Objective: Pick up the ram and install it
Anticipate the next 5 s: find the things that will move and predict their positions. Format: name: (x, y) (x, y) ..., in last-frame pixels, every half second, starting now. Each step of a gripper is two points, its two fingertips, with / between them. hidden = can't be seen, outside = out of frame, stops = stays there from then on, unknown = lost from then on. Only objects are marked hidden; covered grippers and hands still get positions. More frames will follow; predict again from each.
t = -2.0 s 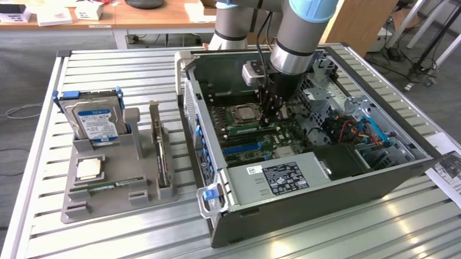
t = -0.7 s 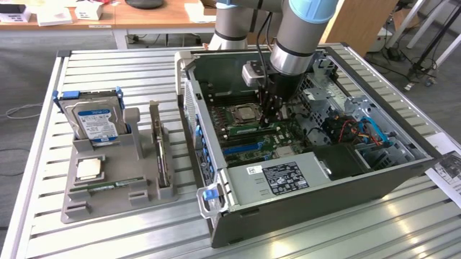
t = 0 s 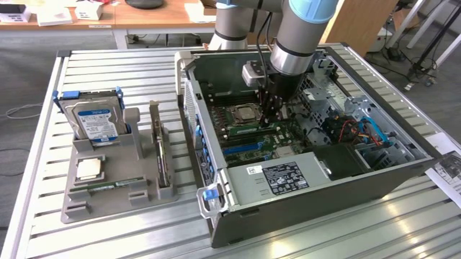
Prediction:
black robot gripper: (264, 126)/(263, 124) (264, 126)/(263, 124) (264, 127)/(263, 125) (264, 127)/(263, 125) (264, 128)/(263, 124) (264, 129)/(262, 124) (265, 130)/(262, 123) (265, 129)/(262, 121) (266, 127)/(262, 119) (267, 125)/(263, 116) (267, 123)/(263, 114)

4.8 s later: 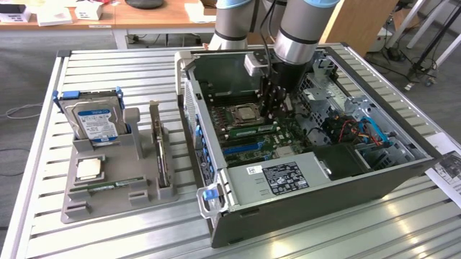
black robot gripper: (267, 123)/(263, 114) (267, 122)/(263, 114) (268, 122)/(264, 114) (268, 121)/(264, 114) (268, 120)/(264, 114) (267, 119)/(265, 115) (266, 118)/(266, 116) (266, 118)/(265, 116) (263, 118)/(262, 116) (259, 119)/(258, 117) (254, 120)/(253, 118)

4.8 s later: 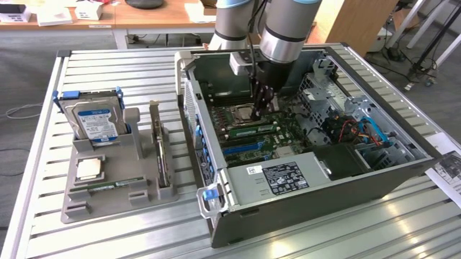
black robot gripper: (256, 119)/(255, 117) (251, 121)/(251, 118) (248, 121)/(247, 119) (245, 122)/(244, 119) (242, 122)/(241, 120) (239, 123)/(239, 121) (239, 124)/(238, 122) stops

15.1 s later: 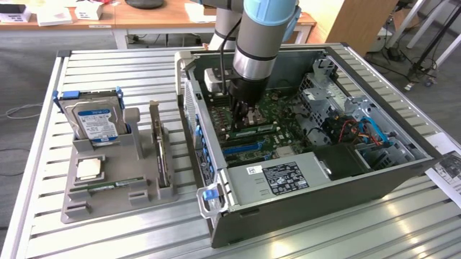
black robot gripper: (236, 132)/(235, 129) (236, 130)/(235, 128) (236, 128)/(235, 126) (236, 127)/(235, 124) (236, 125)/(236, 123) (237, 124)/(236, 122) (238, 124)/(237, 121) (241, 123)/(241, 121) (245, 123)/(244, 120) (249, 122)/(249, 120) (254, 121)/(254, 119)

